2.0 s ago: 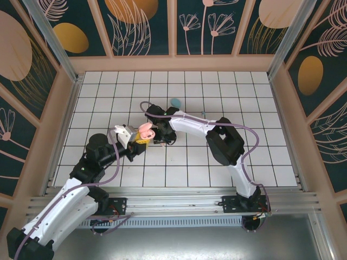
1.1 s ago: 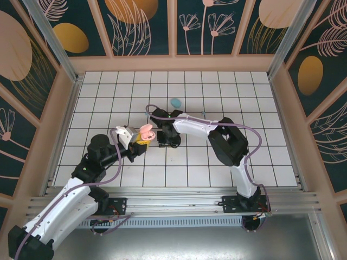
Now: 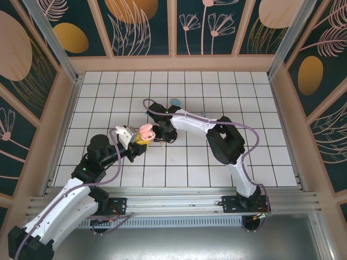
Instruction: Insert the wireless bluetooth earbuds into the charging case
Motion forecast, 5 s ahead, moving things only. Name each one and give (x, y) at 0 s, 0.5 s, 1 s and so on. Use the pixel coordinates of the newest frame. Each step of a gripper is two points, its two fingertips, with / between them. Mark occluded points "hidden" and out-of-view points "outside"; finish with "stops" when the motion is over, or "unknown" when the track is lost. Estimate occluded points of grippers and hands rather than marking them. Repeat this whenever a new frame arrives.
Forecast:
pink charging case: (147, 132) (147, 133) (146, 133) (147, 132) (148, 132) (151, 129) (156, 121) (161, 113) (163, 110) stops
pink earbud: (163, 144) (163, 144) (163, 144) (165, 140) (166, 136) (171, 125) hidden hidden hidden hidden hidden
robot's left gripper: (144, 135)/(148, 140) (144, 136)/(148, 140) (144, 136)/(148, 141) (143, 136)/(147, 141) (143, 136)/(147, 141) (148, 133)/(152, 138) (156, 121)/(160, 126) (160, 114)/(164, 119) (161, 112)/(164, 117) stops
robot's right gripper: (159, 141)/(163, 141) (159, 139)/(163, 140) (160, 141)/(165, 141) (160, 143)/(165, 144) (162, 143)/(163, 143) (171, 123)/(172, 123) (175, 112)/(176, 112) (176, 108)/(176, 109) (163, 105)/(163, 106) (160, 108)/(161, 108) (158, 110)/(160, 111)

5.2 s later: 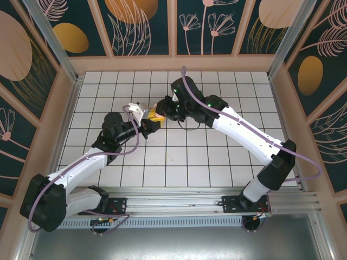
pink charging case: (160, 110) (160, 110) (160, 110) (164, 109) (167, 109) (171, 107) (172, 104) (171, 103) (170, 101) (186, 107) (205, 115)
robot's left gripper: (159, 113)/(163, 117) (158, 113)/(162, 118) (158, 113)/(162, 118) (162, 115)/(165, 120) (165, 109)/(167, 115) (167, 108)/(170, 113) (169, 104)/(172, 110) (169, 102)/(172, 107) (169, 101)/(171, 106) (162, 98)/(170, 111) (156, 100)/(165, 111)
robot's right gripper: (158, 110)/(161, 112) (158, 109)/(162, 111) (155, 94)/(158, 96) (173, 81)/(176, 83) (172, 102)/(175, 102) (182, 98)/(187, 101) (178, 96)/(182, 101) (173, 97)/(177, 102) (172, 99)/(174, 102) (184, 95)/(185, 98) (223, 109)/(225, 113)

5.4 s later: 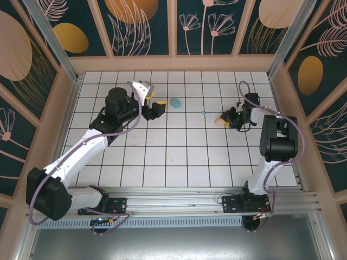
blue charging case: (176, 103) (176, 103) (176, 103) (175, 103) (173, 105) (172, 106) (171, 108) (170, 108) hidden hidden hidden
robot's left gripper: (155, 93)/(166, 102) (152, 94)/(164, 104) (144, 102)/(158, 110) (140, 109)/(155, 116) (138, 112)/(154, 119) (138, 112)/(153, 119) (138, 112)/(154, 120) stops
robot's right gripper: (221, 119)/(223, 122) (224, 116)/(230, 120) (185, 90)/(192, 91) (175, 98)/(183, 98) (169, 101)/(177, 100) (168, 104)/(176, 102) (167, 106)/(175, 104) (164, 110)/(172, 107) (165, 112)/(174, 109) stops

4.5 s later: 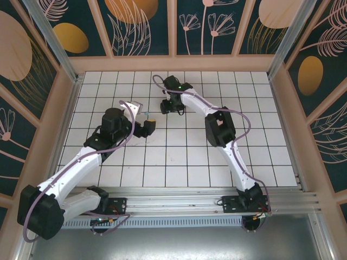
robot's left gripper: (138, 113)/(154, 121) (139, 114)/(155, 122) (139, 110)/(154, 123) (152, 105)/(162, 122) (156, 106)/(163, 125) (164, 107)/(168, 125) (170, 113)/(172, 129) (171, 115)/(172, 129) (171, 117)/(172, 128) (171, 120)/(172, 127) (172, 118)/(172, 124)
robot's right gripper: (165, 111)/(174, 109) (167, 110)/(172, 109) (170, 116)/(175, 113) (170, 115)/(174, 111) (174, 121)/(176, 115) (176, 125)/(177, 119) (176, 127)/(177, 121) (176, 127)/(178, 121) (177, 128)/(178, 122) (177, 128)/(178, 122) (177, 126)/(180, 114)

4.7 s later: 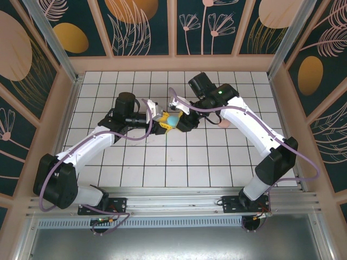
blue charging case: (173, 121) (173, 119) (171, 115) (171, 115) (170, 115) (170, 114) (169, 113) (167, 111) (166, 110) stops
robot's left gripper: (171, 120)/(172, 126) (170, 118)/(171, 124) (168, 115)/(170, 120) (168, 115)/(169, 120) (167, 114)/(168, 120) (167, 116)/(168, 122) (166, 115)/(167, 120) (164, 115)/(166, 120) (162, 113)/(165, 118) stops
robot's right gripper: (177, 128)/(178, 122) (178, 127)/(185, 107) (188, 112)/(201, 93) (174, 120)/(182, 99) (172, 119)/(178, 101) (174, 109)/(180, 96) (178, 105)/(187, 92) (201, 92)/(215, 89) (206, 98)/(214, 102) (206, 107)/(211, 109) (203, 111)/(208, 113)

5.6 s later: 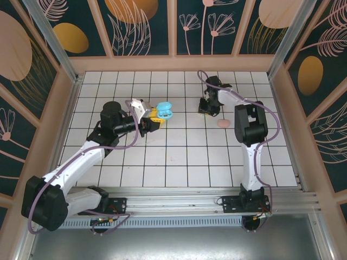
robot's right gripper: (201, 113)/(205, 113) (202, 114)/(204, 114) (199, 105)/(201, 105) (186, 93)/(188, 93) (178, 92)/(180, 92) (174, 100)/(175, 99) (174, 103)/(176, 102) (174, 105)/(176, 104) (172, 108)/(174, 107) (171, 107)/(173, 106) (168, 110)/(172, 106)

